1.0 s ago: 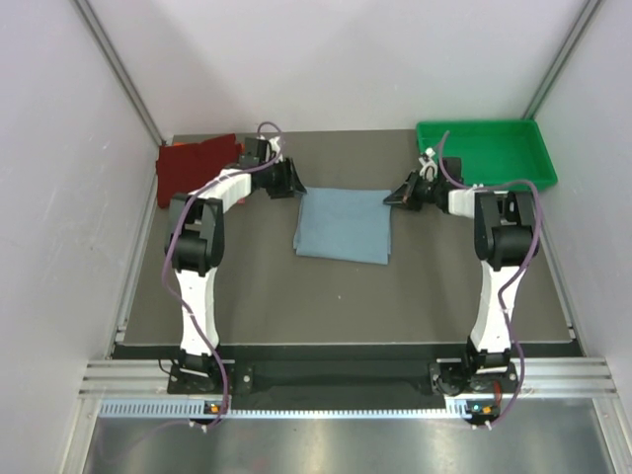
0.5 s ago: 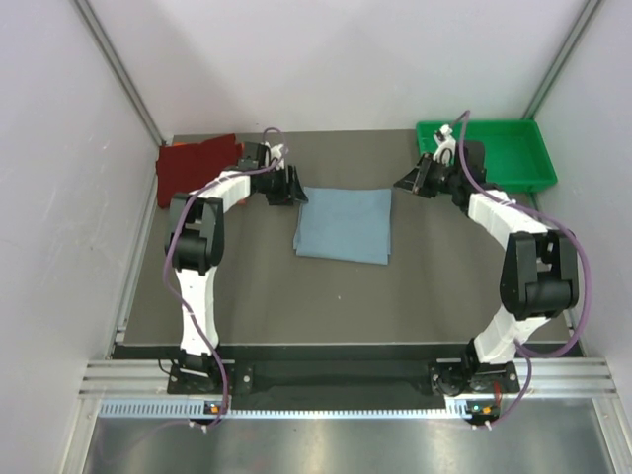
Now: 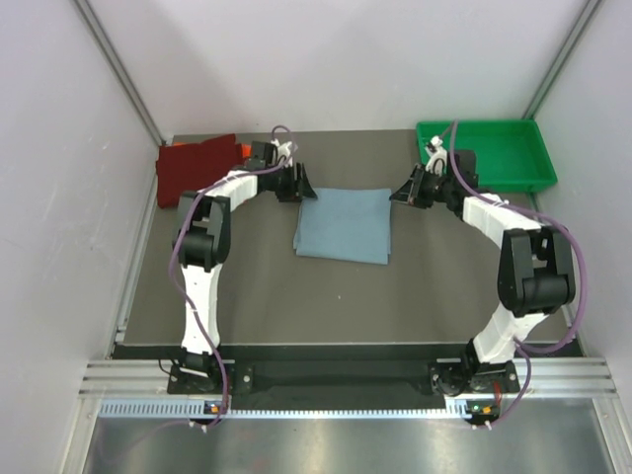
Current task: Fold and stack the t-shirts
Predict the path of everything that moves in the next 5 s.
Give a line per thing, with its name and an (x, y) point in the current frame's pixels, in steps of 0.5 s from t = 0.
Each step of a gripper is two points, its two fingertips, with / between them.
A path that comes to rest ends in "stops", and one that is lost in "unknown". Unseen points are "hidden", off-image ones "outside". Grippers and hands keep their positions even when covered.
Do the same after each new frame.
folded blue t-shirt: (344, 225) (344, 226) (344, 228) (333, 224) (315, 216) (289, 206) (238, 180) (215, 163) (206, 157) stops
robot's left gripper: (305, 201)/(317, 199) (313, 202)/(313, 202) (316, 200)/(316, 200) (300, 202)/(300, 202) (294, 192)/(294, 192) (257, 179)/(257, 179) (217, 147)/(217, 147) (183, 126)/(183, 126) (166, 125)/(166, 125) (171, 136)/(171, 136) (164, 129)/(169, 130)

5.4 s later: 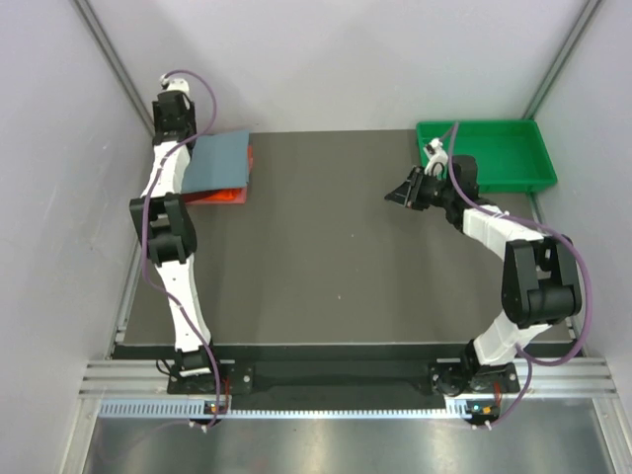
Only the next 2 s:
robot's left gripper: (163, 131)/(182, 130) (168, 151)/(186, 148) (193, 154)/(212, 150) (269, 197)/(298, 200) (265, 224)/(292, 226)
robot's right gripper: (385, 197)/(387, 198) (385, 196)/(388, 197) (387, 185)/(408, 187) (401, 202)/(425, 199) (405, 215)/(429, 212)

